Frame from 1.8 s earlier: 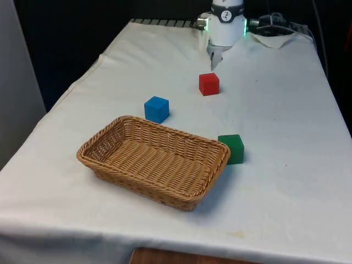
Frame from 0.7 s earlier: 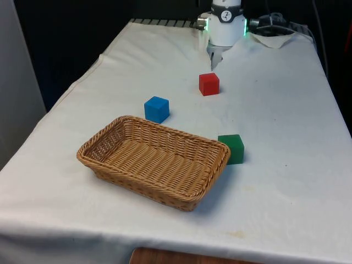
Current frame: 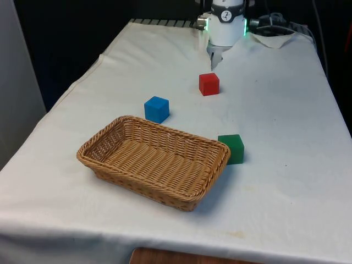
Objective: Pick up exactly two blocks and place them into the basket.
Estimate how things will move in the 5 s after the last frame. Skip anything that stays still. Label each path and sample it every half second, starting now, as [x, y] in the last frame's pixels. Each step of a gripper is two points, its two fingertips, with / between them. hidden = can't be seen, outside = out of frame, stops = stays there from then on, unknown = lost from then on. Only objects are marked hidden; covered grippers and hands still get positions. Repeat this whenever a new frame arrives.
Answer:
black two-finger gripper: [202, 13]/[246, 16] [208, 34]/[249, 38] [209, 50]/[248, 53] [209, 59]/[246, 62] [208, 62]/[244, 64] [206, 64]/[242, 64] [201, 65]/[235, 65] [197, 68]/[231, 67] [196, 72]/[229, 70] [196, 75]/[228, 72] [196, 76]/[226, 73]

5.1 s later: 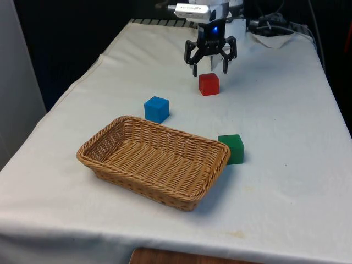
red cube: [209, 84] [209, 84] [209, 84] [209, 84] [206, 85] [209, 83] [215, 80] [219, 75] [224, 71] [229, 64] [220, 69]
black two-finger gripper: [195, 76]/[225, 73] [195, 78]/[224, 74] [193, 81]/[222, 78] [192, 84]/[219, 81] [197, 85]/[214, 82] [200, 84]/[218, 80] [205, 81]/[224, 77] [208, 76]/[229, 73] [212, 72]/[234, 69] [217, 65]/[240, 61] [208, 70]/[232, 67]

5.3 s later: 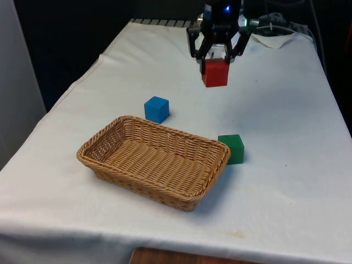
red cube: [215, 73] [207, 88] [204, 94] [201, 99] [199, 105] [188, 126] [178, 147] [171, 159] [170, 161] stops
black two-finger gripper: [202, 73]/[227, 71] [194, 89]/[218, 86] [190, 95]/[216, 93] [187, 101]/[214, 99] [184, 107]/[212, 105] [172, 122]/[202, 122] [161, 138]/[192, 138] [152, 141]/[187, 142] [149, 127]/[190, 128] [147, 111]/[193, 113] [151, 90]/[197, 91]

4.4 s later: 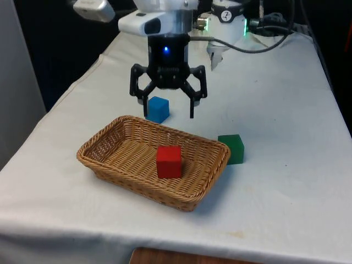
black two-finger gripper: [146, 116]/[192, 117] [150, 94]/[196, 95] [154, 73]/[201, 73] [158, 62]/[206, 62] [164, 57]/[211, 57] [163, 58]/[210, 58] [164, 68]/[208, 68] [166, 75]/[208, 74] [162, 77]/[202, 77] [161, 84]/[199, 85] [160, 88]/[196, 92]

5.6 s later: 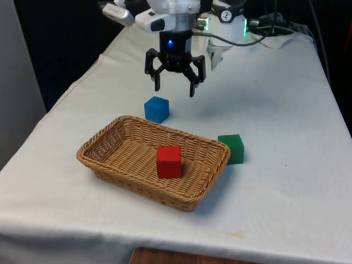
blue cube: [157, 109] [157, 109] [157, 109] [157, 109] [157, 109] [156, 107] [150, 97] [144, 86] [138, 87] [136, 101] [137, 120]
black two-finger gripper: [157, 90]/[191, 96] [145, 95]/[178, 102] [136, 99]/[166, 107] [141, 102]/[171, 109] [147, 106]/[166, 113] [146, 103]/[164, 110] [140, 92]/[159, 100] [134, 82]/[154, 89] [128, 82]/[148, 90] [126, 96]/[147, 105] [127, 114]/[149, 124]

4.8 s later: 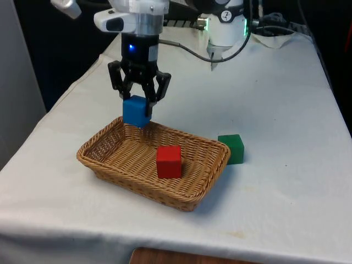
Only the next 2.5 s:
blue cube: [137, 112] [137, 131] [137, 140] [137, 148] stops
black two-finger gripper: [127, 106]/[149, 116] [128, 126]/[150, 136] [124, 128]/[153, 139] [120, 131]/[157, 141] [130, 108]/[169, 118] [147, 98]/[188, 108]

